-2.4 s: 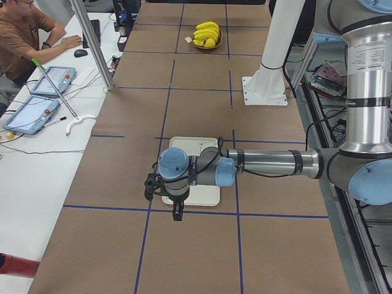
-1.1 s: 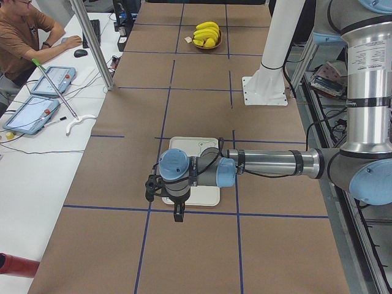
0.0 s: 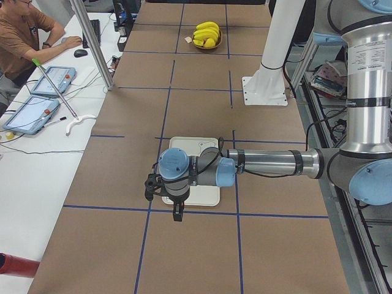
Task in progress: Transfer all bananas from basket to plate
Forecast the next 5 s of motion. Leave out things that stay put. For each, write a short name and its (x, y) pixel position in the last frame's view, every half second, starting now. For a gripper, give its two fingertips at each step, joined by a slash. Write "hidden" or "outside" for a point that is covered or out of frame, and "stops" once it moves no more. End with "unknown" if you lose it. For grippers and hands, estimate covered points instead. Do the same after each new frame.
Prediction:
yellow banana: (208, 26) (208, 26) (208, 26) (208, 26) (208, 26) (208, 26) (208, 26) (207, 25) (208, 22) (210, 17) (207, 15)
robot's right gripper: (193, 3)/outside (201, 10)/(200, 6) (210, 19)/(209, 16) (212, 24)/(211, 21) (213, 27)/(212, 24) (213, 27)/(212, 24) (214, 27)/(213, 24) (214, 27)/(213, 25) (215, 22)/(214, 21) (217, 17)/(216, 17) (216, 14)/(215, 14)

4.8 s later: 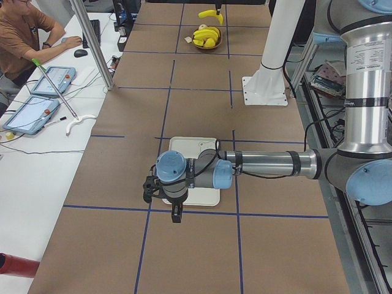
yellow banana: (211, 15) (202, 16) (192, 26) (185, 37) (191, 45) (196, 54) (199, 57) (200, 58) (201, 60) (195, 72) (189, 85)
robot's left gripper: (179, 218)/(181, 195) (172, 211)/(175, 189) (158, 183)/(164, 164) (157, 128)/(157, 110) (173, 85)/(170, 69) (187, 70)/(183, 54) (193, 62)/(190, 46) (195, 61)/(192, 48) (195, 58)/(193, 51) (194, 60)/(192, 53) (186, 83)/(185, 77)
robot's right gripper: (218, 15)/(217, 15) (210, 16)/(208, 16) (195, 25)/(194, 24) (192, 40)/(192, 39) (199, 52)/(199, 52) (204, 56)/(203, 56) (205, 57)/(205, 57) (206, 57)/(206, 57) (207, 57)/(206, 57) (207, 52)/(206, 53) (202, 46)/(201, 48)

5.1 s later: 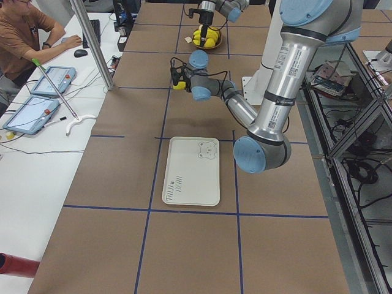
yellow banana: (189, 86) (189, 114) (189, 141) (189, 169) (192, 181) (193, 186) stops
robot's left gripper: (186, 88)/(185, 82) (193, 127)/(191, 121) (189, 148)/(187, 142) (184, 172)/(183, 166) (187, 184)/(185, 178) (187, 188)/(184, 175) (180, 185)/(177, 168) (175, 178)/(173, 161) stops
robot's right gripper: (201, 46)/(201, 47) (193, 42)/(194, 43) (187, 39)/(189, 39) (188, 39)/(189, 39) (188, 39)/(190, 39) (188, 39)/(190, 39) (190, 33)/(192, 32) (199, 28)/(200, 25) (206, 31)/(204, 27) (209, 35)/(207, 31) (210, 35)/(207, 32)

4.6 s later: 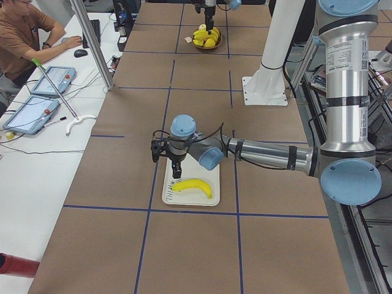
yellow banana: (206, 36) (206, 36) (206, 36) (207, 35) (207, 34) (207, 33) (205, 38) (201, 47) (199, 55) (203, 58) (206, 60)
robot's left gripper: (175, 176)/(173, 158) (175, 176)/(173, 158) (175, 176)/(173, 159) (175, 177)/(173, 159) (174, 177)/(173, 159) (173, 176)/(172, 158) (172, 173)/(170, 156) (167, 144)/(165, 128) (171, 106)/(167, 90) (184, 78)/(179, 62) (190, 70)/(186, 54)
robot's right gripper: (209, 35)/(207, 32) (210, 35)/(207, 32) (210, 36)/(207, 33) (210, 37)/(207, 33) (209, 37)/(208, 34) (210, 35)/(209, 34) (211, 27)/(209, 26) (201, 39)/(200, 38) (202, 55)/(201, 55) (207, 60)/(206, 60) (210, 61)/(209, 61)

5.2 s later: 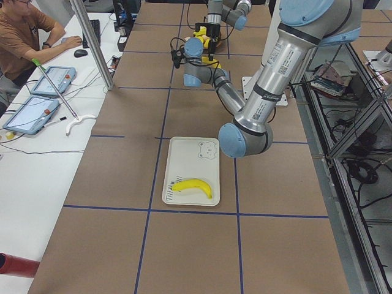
yellow banana: (208, 61) (208, 62) (209, 62) (206, 69) (200, 83) (196, 100) (198, 130) (200, 160) (197, 168) (195, 173) (193, 175)
robot's left gripper: (193, 68)/(189, 52) (198, 68)/(194, 53) (200, 66)/(197, 54) (199, 63)/(198, 58) (195, 72)/(193, 66) (187, 104)/(186, 99) (192, 145)/(190, 140) (190, 164)/(188, 159) (187, 172)/(184, 167) (181, 170)/(177, 155) (180, 150)/(178, 134)
robot's right gripper: (210, 61)/(209, 61) (211, 61)/(210, 61) (211, 61)/(210, 61) (211, 59)/(210, 60) (211, 55)/(209, 56) (206, 50)/(205, 50) (204, 47)/(203, 47) (204, 47)/(203, 47) (204, 47)/(203, 47) (203, 43)/(203, 42) (205, 33)/(205, 32)

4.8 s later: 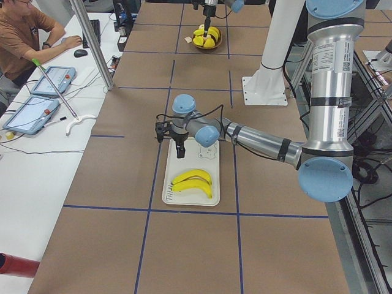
yellow banana: (206, 32) (206, 32) (206, 32) (206, 32) (206, 32) (207, 32) (207, 32) (207, 32) (206, 31) (206, 25) (197, 33)
robot's left gripper: (179, 158)/(176, 142) (179, 144)/(177, 128) (177, 137)/(176, 121) (177, 136)/(176, 119) (177, 135)/(175, 119) (177, 135)/(175, 119) (176, 135)/(175, 119) (176, 135)/(175, 119) (177, 135)/(175, 118) (177, 133)/(175, 116) (176, 129)/(175, 112)
robot's right gripper: (204, 38)/(205, 37) (207, 30)/(207, 28) (211, 30)/(210, 27) (209, 32)/(210, 28) (210, 32)/(210, 28) (210, 33)/(211, 29) (211, 35)/(211, 32) (211, 35)/(211, 33) (210, 32)/(210, 31) (211, 23)/(211, 23) (202, 30)/(201, 31)

